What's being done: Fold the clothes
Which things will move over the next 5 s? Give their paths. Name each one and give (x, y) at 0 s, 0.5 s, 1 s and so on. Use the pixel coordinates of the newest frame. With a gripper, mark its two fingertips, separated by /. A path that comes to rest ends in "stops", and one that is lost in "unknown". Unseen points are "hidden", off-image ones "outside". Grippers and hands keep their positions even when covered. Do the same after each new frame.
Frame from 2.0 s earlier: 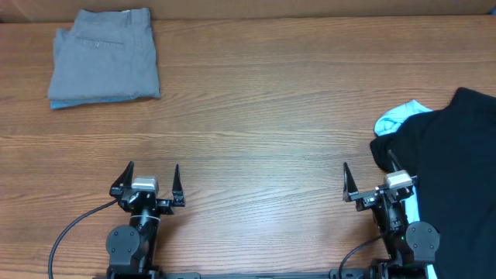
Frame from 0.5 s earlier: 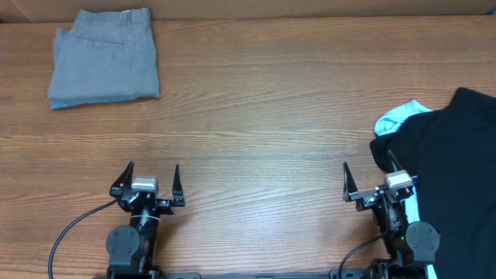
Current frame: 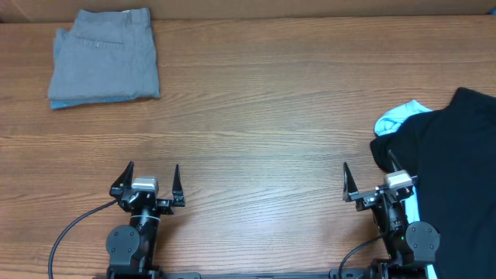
robot's left gripper: (131, 164)/(174, 164) (131, 164)/(174, 164) (131, 164)/(174, 164) (132, 164)/(174, 164) (146, 162)/(185, 166) (130, 154)/(174, 155) (132, 136)/(176, 131) (151, 143)/(190, 137) (154, 134)/(193, 131) stops
robot's right gripper: (343, 165)/(385, 153) (343, 165)/(385, 153) (343, 165)/(385, 153) (342, 166)/(383, 153) (326, 178)/(360, 159) (337, 172)/(371, 160) (337, 137)/(370, 136) (353, 115)/(383, 129) (377, 107)/(405, 126) (385, 126)/(404, 141) (393, 135)/(405, 144)

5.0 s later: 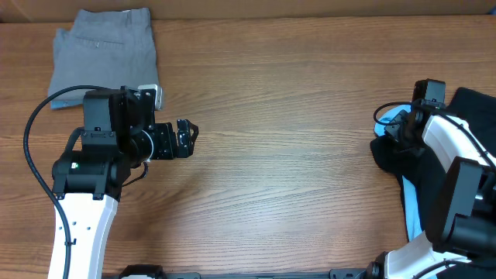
black t-shirt: (453, 180) (453, 180) (456, 164) (392, 157) (392, 157) (392, 157) (392, 157) (392, 157) (390, 158) (387, 158) (283, 156)
robot's left gripper: (155, 131)/(193, 128) (155, 131)/(193, 128) (155, 129)/(193, 126) (149, 114)/(189, 112) (176, 105)/(216, 110) (254, 127)/(279, 138) (274, 142)/(288, 149) (269, 139)/(285, 147) (270, 141)/(284, 147) (261, 148)/(261, 148) (154, 125)/(154, 125)
robot's right gripper: (393, 135)/(405, 144) (402, 140)/(405, 142) (417, 86)/(418, 86) (268, 93)/(284, 92) (317, 64)/(341, 68) (370, 62)/(399, 72) (370, 65)/(399, 75) (370, 67)/(398, 77) (370, 70)/(398, 80) (371, 74)/(400, 84) (374, 73)/(403, 84)

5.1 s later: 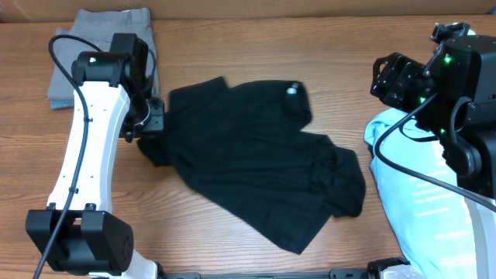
black t-shirt: (255, 156) (245, 157) (240, 156) (238, 153) stops
light blue t-shirt: (439, 189) (439, 189) (439, 189) (439, 189) (439, 189) (439, 189) (441, 189) (450, 188) stops
robot's left gripper: (143, 135)/(148, 135) (151, 97)/(168, 96) (216, 96)/(226, 97) (194, 103)/(197, 103) (156, 74)/(163, 71) (143, 51)/(158, 49) (141, 70)/(160, 68) stops
robot's right gripper: (375, 71)/(405, 82) (374, 68)/(407, 80) (374, 70)/(407, 82) (371, 80)/(404, 93) (351, 95)/(377, 107) (366, 126)/(378, 132) (370, 154)/(379, 160) (412, 147)/(421, 161) (346, 128)/(364, 138) (324, 166)/(341, 172) (316, 171)/(329, 176)

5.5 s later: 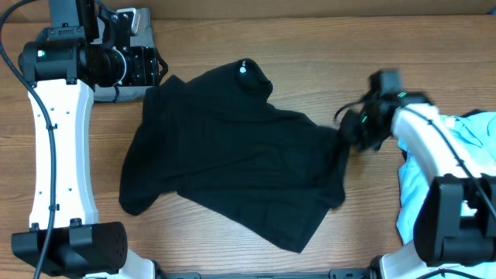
robot's right gripper: (340, 142)/(340, 142) (375, 103)/(392, 119) (334, 126)/(348, 133) (333, 121)/(345, 128) (344, 124)/(345, 124) (357, 106)/(361, 107) (368, 115)/(379, 121) (320, 164)/(331, 169) (317, 183)/(319, 184) (338, 182)/(339, 182) (342, 162)/(359, 172)

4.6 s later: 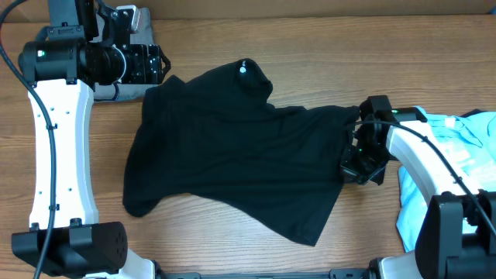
black t-shirt: (240, 148) (240, 148) (240, 148) (242, 148) (246, 149) (247, 149) stops
robot's left gripper: (134, 67)/(166, 65) (137, 70)/(167, 70) (170, 84)/(183, 86) (182, 101)/(191, 102) (179, 104)/(187, 104) (177, 101)/(188, 102) (178, 102)/(190, 102) (175, 71)/(191, 72) (217, 58)/(225, 60) (230, 79)/(230, 79) (200, 56)/(200, 56)
robot's right gripper: (343, 183)/(344, 183) (337, 150)/(355, 158) (342, 142)/(345, 144) (361, 157)/(362, 158) (355, 149)/(368, 158) (355, 152)/(355, 152) (363, 120)/(372, 126) (358, 115)/(366, 121) (367, 124)/(367, 124) (381, 111)/(381, 112) (367, 130)/(390, 147)

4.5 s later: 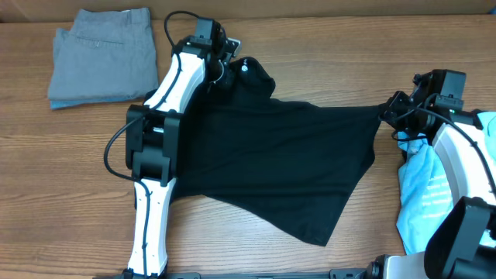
black t-shirt: (250, 147) (250, 147) (250, 147) (250, 147) (250, 147) (244, 133) (236, 115) (236, 115) (236, 116) (238, 117) (241, 119)
robot's left gripper: (230, 79)/(230, 79) (200, 56)/(200, 56) (194, 43)/(215, 43) (207, 60)/(225, 63) (218, 70)/(218, 70) (169, 14)/(170, 14) (157, 24)/(181, 21) (110, 6)/(146, 4) (98, 31)/(143, 30) (96, 43)/(142, 41) (96, 79)/(142, 78)
robot's right gripper: (381, 111)/(381, 112) (367, 130)/(390, 147) (367, 135)/(389, 151) (367, 136)/(389, 152) (367, 136)/(389, 151) (367, 135)/(389, 152) (348, 159)/(365, 171) (315, 180)/(328, 185) (313, 194)/(317, 196) (335, 207)/(335, 207) (337, 185)/(348, 192)

